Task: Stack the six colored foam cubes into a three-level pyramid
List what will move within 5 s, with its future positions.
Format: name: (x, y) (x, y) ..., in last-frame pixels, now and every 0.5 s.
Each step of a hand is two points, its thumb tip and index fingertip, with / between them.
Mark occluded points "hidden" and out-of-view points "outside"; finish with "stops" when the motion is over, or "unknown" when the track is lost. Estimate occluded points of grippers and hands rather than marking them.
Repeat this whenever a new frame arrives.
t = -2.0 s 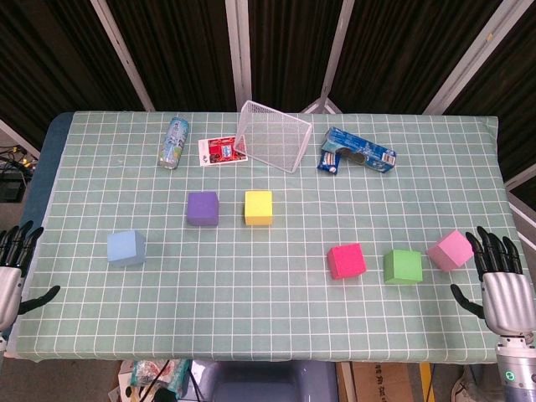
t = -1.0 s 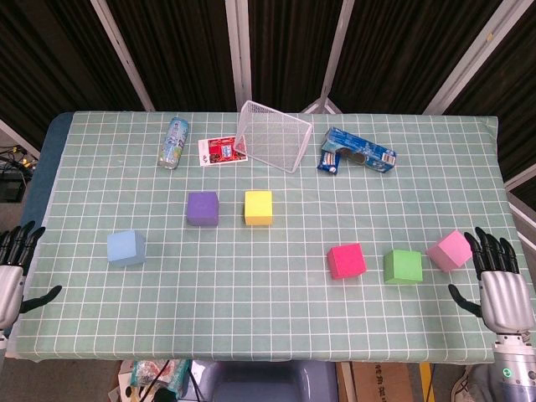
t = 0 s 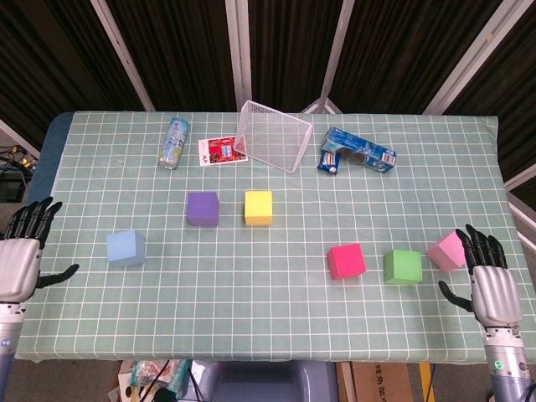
purple foam cube: (203, 209) (203, 209) (203, 209) (203, 209) (203, 209) (203, 208) (210, 207) (217, 208) (222, 208) (224, 209) (228, 208)
left robot hand: (78, 266)/(61, 203) (126, 234)/(121, 172) (165, 221)/(168, 164) (184, 221)/(189, 168) (196, 222)/(202, 171) (202, 220)/(207, 173) (209, 219)/(217, 174) (216, 220)/(224, 175) (221, 220)/(229, 176) (224, 221)/(233, 177) (228, 220)/(236, 176)
right robot hand: (441, 282)/(457, 230) (447, 281)/(468, 228) (455, 280)/(478, 228) stops

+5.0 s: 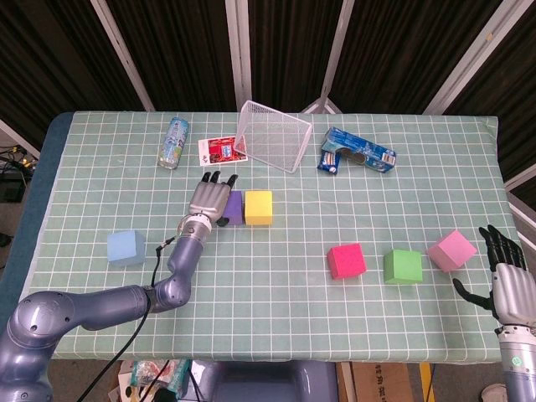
left robot hand: (228, 220)/(236, 176) (229, 220)/(238, 176) (229, 221)/(237, 177) (229, 222)/(238, 178) (231, 221)/(239, 177) (232, 221)/(240, 178) (228, 228)/(238, 180) (219, 226)/(228, 175) (198, 228)/(203, 170) (147, 248)/(140, 186) (133, 249)/(124, 185)
right robot hand: (455, 280)/(480, 229) (455, 280)/(481, 229) (455, 280)/(481, 229) (455, 280)/(481, 229) (455, 280)/(481, 229) (456, 280)/(482, 229) (456, 280)/(482, 229) (455, 280)/(482, 229) (455, 282)/(480, 231) (453, 284)/(476, 231) (415, 288)/(420, 234)

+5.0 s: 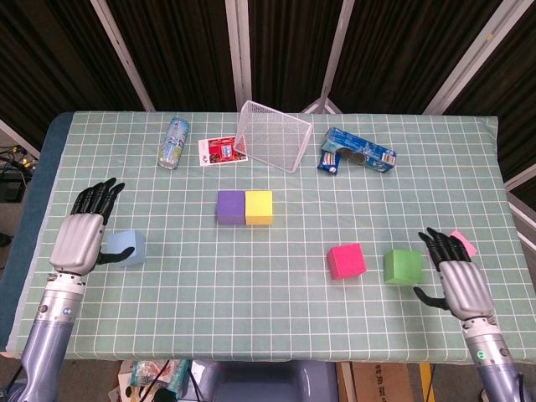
red foam cube: (346, 261) (346, 261) (346, 261) (346, 261) (346, 261) (344, 256) (336, 232) (326, 214) (306, 208) (293, 210) (289, 207)
left robot hand: (133, 249)/(124, 185) (131, 246)/(118, 180) (126, 244)/(112, 178) (126, 244)/(111, 177) (125, 243)/(110, 176) (124, 242)/(109, 175) (123, 240)/(107, 174) (119, 236)/(101, 170) (115, 232)/(95, 166) stops
right robot hand: (415, 288)/(420, 234) (365, 285)/(352, 234) (350, 283)/(335, 234) (351, 280)/(336, 234) (350, 278)/(338, 236) (346, 270)/(335, 229) (337, 246)/(329, 204) (325, 226)/(318, 185) (306, 220)/(298, 180) (294, 222)/(286, 182) (288, 219)/(280, 179)

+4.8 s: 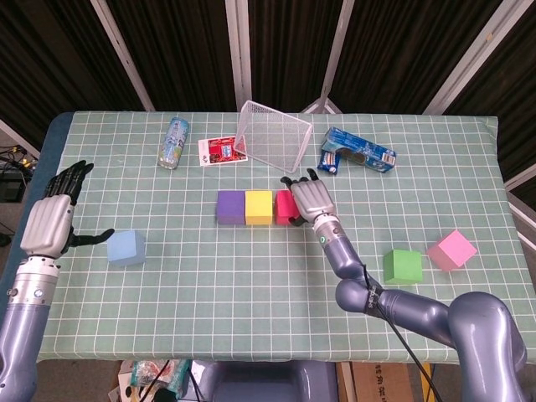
left robot hand: (113, 230)/(92, 165) (111, 230)/(90, 165) (109, 230)/(89, 164) (108, 229)/(87, 164) (108, 229)/(86, 164) (107, 229)/(85, 164) (106, 230)/(83, 164) (105, 234)/(83, 169) (112, 243)/(94, 180) (136, 246)/(128, 186) (166, 237)/(167, 181)
right robot hand: (290, 219)/(281, 179) (286, 218)/(278, 178) (285, 219)/(277, 179) (286, 220)/(277, 178) (287, 222)/(277, 178) (294, 230)/(283, 184) (327, 239)/(319, 188) (384, 247)/(382, 193) (423, 257)/(430, 201) (435, 253)/(447, 197) (438, 251)/(453, 195)

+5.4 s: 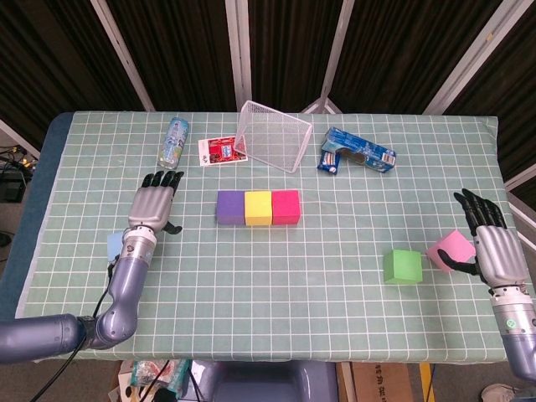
left robot hand: (181, 228)/(183, 173) (191, 228)/(193, 175) (212, 226)/(218, 174) (226, 227)/(232, 175) (233, 230)/(240, 180) (231, 231)/(240, 181) (230, 232)/(237, 182) (228, 232)/(235, 183) (225, 229)/(232, 179) (212, 227)/(217, 175) (193, 231)/(196, 180)

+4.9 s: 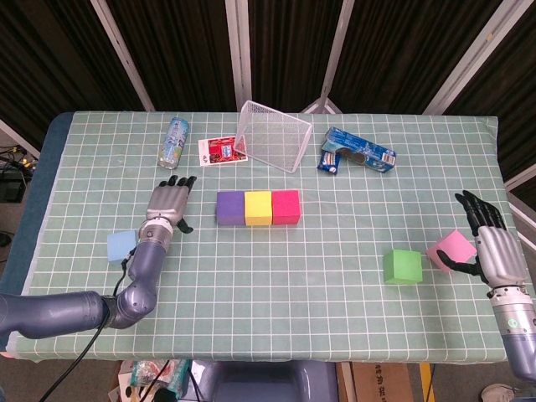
left robot hand: (192, 229)/(195, 178) (196, 240)/(201, 191) (198, 246)/(204, 197) (202, 247)/(207, 199) (207, 248)/(212, 200) (210, 248)/(215, 200) (213, 247)/(217, 200) (205, 244)/(209, 195) (179, 238)/(178, 183) (139, 237)/(125, 174) (117, 243)/(98, 178)
right robot hand: (438, 250)/(456, 195) (436, 250)/(455, 194) (437, 250)/(456, 194) (437, 250)/(456, 194) (437, 250)/(456, 194) (437, 250)/(456, 195) (436, 250)/(456, 195) (437, 251)/(455, 196) (437, 253)/(454, 197) (433, 260)/(445, 205) (427, 271)/(433, 214)

